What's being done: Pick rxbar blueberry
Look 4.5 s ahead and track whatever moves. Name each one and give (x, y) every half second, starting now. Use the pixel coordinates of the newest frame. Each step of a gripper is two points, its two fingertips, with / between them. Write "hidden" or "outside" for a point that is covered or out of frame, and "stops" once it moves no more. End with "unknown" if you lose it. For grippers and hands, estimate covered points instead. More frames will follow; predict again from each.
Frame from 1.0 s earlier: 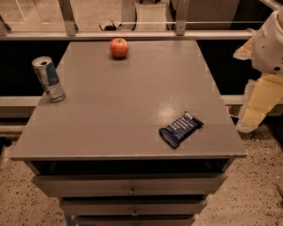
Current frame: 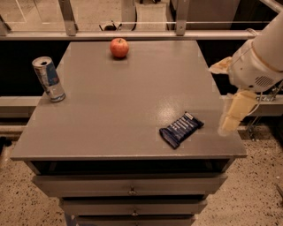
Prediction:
dark blue snack bar: (181, 129) (181, 129) (181, 129) (181, 129) (181, 129) (180, 124) (180, 118) (180, 110) (180, 96) (179, 87)
robot gripper: (209, 70)/(222, 133) (195, 78)/(216, 137) (180, 86)/(209, 142) (175, 92)/(203, 141) (172, 104)/(195, 139) (174, 104)/(192, 131) (177, 103)/(188, 123) (180, 98)/(186, 113) (183, 85)/(185, 99) (183, 77)/(184, 91)

